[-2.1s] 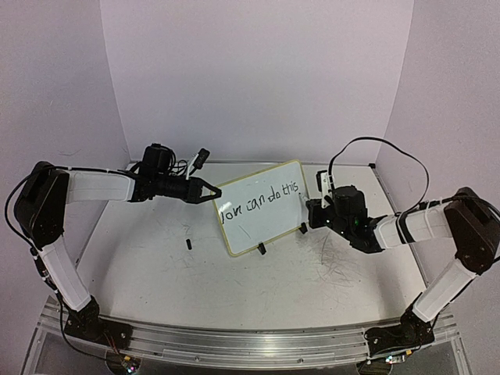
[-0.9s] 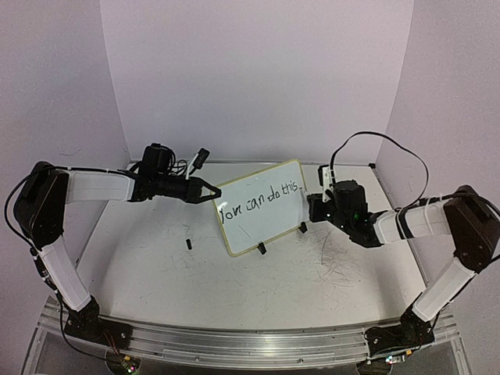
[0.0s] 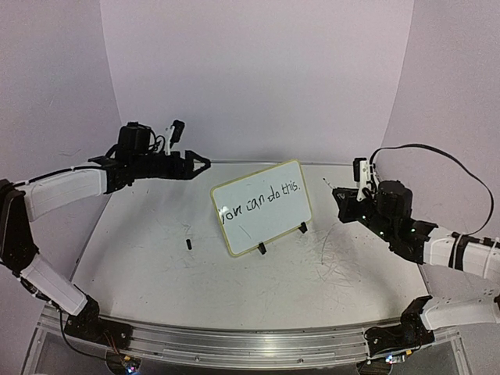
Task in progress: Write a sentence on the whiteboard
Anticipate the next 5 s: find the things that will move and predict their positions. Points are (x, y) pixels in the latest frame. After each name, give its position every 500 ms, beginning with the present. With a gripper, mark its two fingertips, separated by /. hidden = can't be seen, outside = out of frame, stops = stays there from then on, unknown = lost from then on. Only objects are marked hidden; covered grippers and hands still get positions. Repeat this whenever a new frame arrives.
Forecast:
white marker pen: (337, 192) (334, 197) (330, 201) (328, 203) (325, 204) (293, 211) (283, 206) (275, 203) (274, 201) stops
black marker cap: (189, 245) (189, 245) (189, 245) (189, 243) (180, 203) (200, 152) (223, 174) (239, 190) stops
left gripper: (210, 161)/(210, 165) (203, 192)/(201, 197) (196, 224)/(192, 228) (193, 239)/(188, 243) (181, 198)/(178, 203) (198, 144)/(196, 151) (220, 166)/(219, 173) (236, 182)/(235, 189) (236, 180)/(235, 188) stops
right gripper: (337, 188)/(332, 192) (333, 193)/(328, 197) (328, 198)/(324, 202) (326, 200)/(322, 205) (322, 201)/(319, 206) (292, 208)/(290, 214) (282, 203)/(280, 209) (274, 200)/(272, 206) (273, 198)/(271, 205) stops

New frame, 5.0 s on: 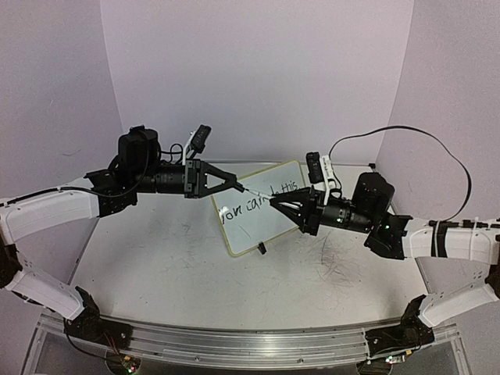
white marker pen: (272, 198) (271, 198) (269, 198) (270, 198) (267, 197) (265, 189) (263, 178) (262, 170) (283, 184) (324, 215) (350, 241)
black marker cap: (238, 187) (238, 185) (237, 185) (237, 184) (236, 183) (238, 174) (241, 164) (243, 158) (267, 174) (312, 206) (342, 232)
left gripper: (236, 177)/(234, 185) (235, 175)/(234, 184) (235, 174)/(234, 183) (235, 174)/(234, 183) (234, 172)/(232, 181) (236, 164)/(234, 173) (239, 154)/(236, 162) (241, 148)/(238, 156) (238, 148)/(236, 155) (230, 149)/(229, 155) (221, 148)/(221, 153)
right gripper: (272, 196)/(270, 202) (271, 196)/(269, 202) (269, 196)/(266, 202) (269, 196)/(267, 202) (267, 194)/(264, 201) (262, 185)/(260, 191) (258, 172)/(255, 178) (257, 164)/(254, 171) (279, 179)/(276, 185) (321, 209)/(318, 214) (349, 234)/(349, 239)

